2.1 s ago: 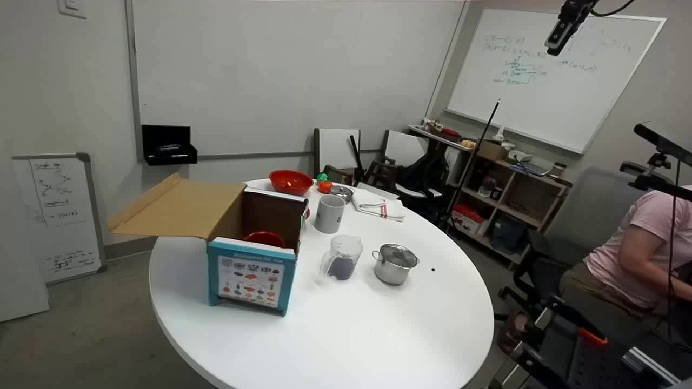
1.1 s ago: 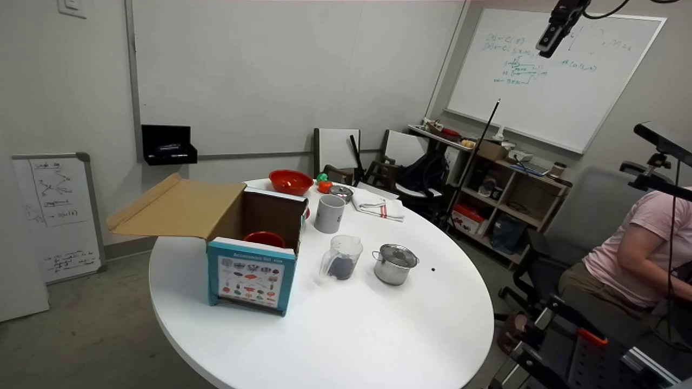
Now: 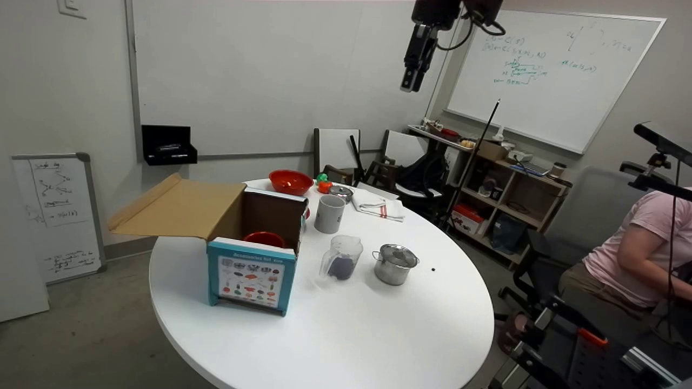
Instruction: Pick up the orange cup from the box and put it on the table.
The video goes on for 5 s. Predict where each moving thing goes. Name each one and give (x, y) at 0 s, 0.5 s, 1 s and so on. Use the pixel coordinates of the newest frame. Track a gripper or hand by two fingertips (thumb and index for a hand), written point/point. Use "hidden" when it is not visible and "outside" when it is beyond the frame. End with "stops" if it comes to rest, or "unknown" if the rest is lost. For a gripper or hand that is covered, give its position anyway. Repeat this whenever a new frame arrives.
gripper: (414, 90)/(405, 91) (369, 122)/(359, 130) (396, 136)/(387, 145) (390, 166)/(384, 175) (351, 170)/(344, 180) (312, 183)/(303, 197) (284, 192)/(273, 206) (290, 200)/(271, 211) (289, 210)/(265, 220) (286, 227)/(263, 240) (286, 236)/(263, 251)

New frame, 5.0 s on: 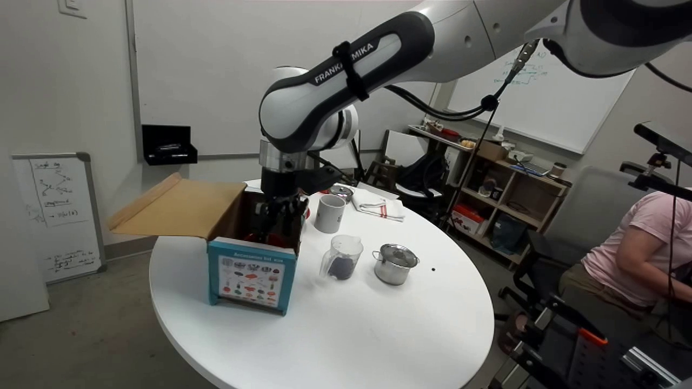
red-orange plastic cup: (264, 251) (264, 251) (266, 252) (267, 251) (270, 249) (278, 247) (275, 249) (270, 252) stops
gripper: (286, 236)/(263, 251) (284, 239)/(262, 254) (282, 249)/(262, 267) (271, 244)/(257, 262) (271, 253)/(266, 259) (277, 250)/(275, 252) (272, 244)/(270, 246) (272, 234)/(271, 235) (274, 229)/(273, 231) (288, 244)/(284, 248) (290, 234)/(278, 247)

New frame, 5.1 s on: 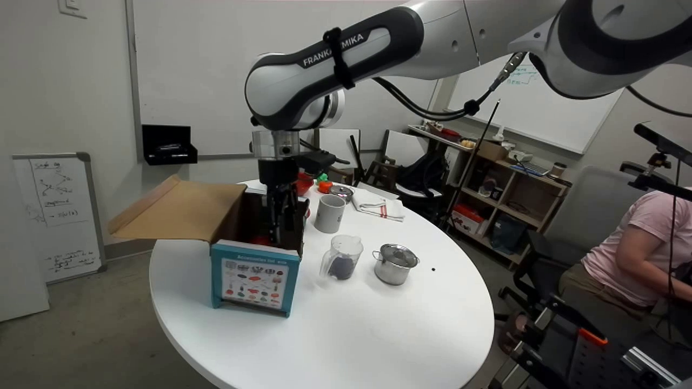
red-orange plastic cup: (265, 253) (269, 252) (269, 252) (268, 253) (267, 253) (266, 249) (267, 224) (267, 198) (284, 160) (320, 128) (371, 142)
teal cardboard box: (237, 243) (244, 239) stops
gripper: (290, 231)/(276, 244) (287, 222)/(268, 235) (281, 232)/(262, 246) (270, 244)/(256, 258) (259, 246)/(255, 250) (262, 248)/(261, 249) (262, 229)/(260, 230) (260, 194)/(258, 195) (271, 144)/(269, 144) (306, 112)/(304, 112) (352, 116)/(349, 116)

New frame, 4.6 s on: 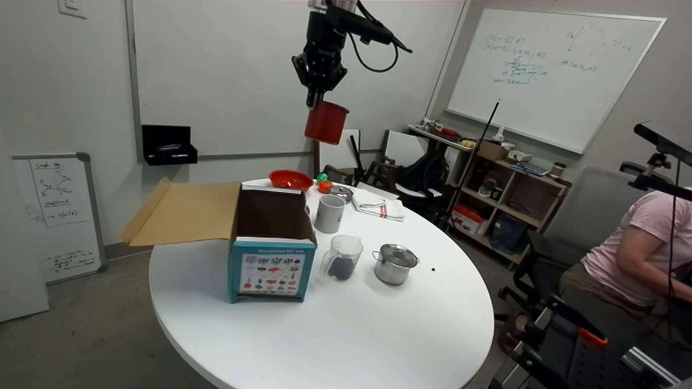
red-orange plastic cup: (327, 122) (383, 147) (439, 179) (469, 209) (466, 228) (420, 252) (379, 272) (368, 270) (357, 269) (351, 268) (351, 268)
teal cardboard box: (250, 238) (250, 238) (250, 238) (250, 238) (250, 238) (250, 238) (249, 238) (247, 237) (244, 237) (239, 237) (232, 237)
clear measuring cup: (342, 258) (342, 258) (342, 258) (342, 258) (342, 258) (342, 258) (341, 258) (334, 255) (327, 253) stops
human hand on the left: outside outside outside outside outside outside outside outside outside (634, 301)/(632, 313) (620, 302)/(617, 313)
gripper: (314, 110)/(312, 109) (363, 122)/(361, 122) (426, 166)/(423, 166) (472, 206)/(469, 206) (453, 212)/(451, 212) (396, 246)/(394, 246) (364, 267)/(362, 268) (351, 260)/(349, 261) (347, 261)/(332, 268) (342, 253)/(313, 267) (333, 245)/(306, 257)

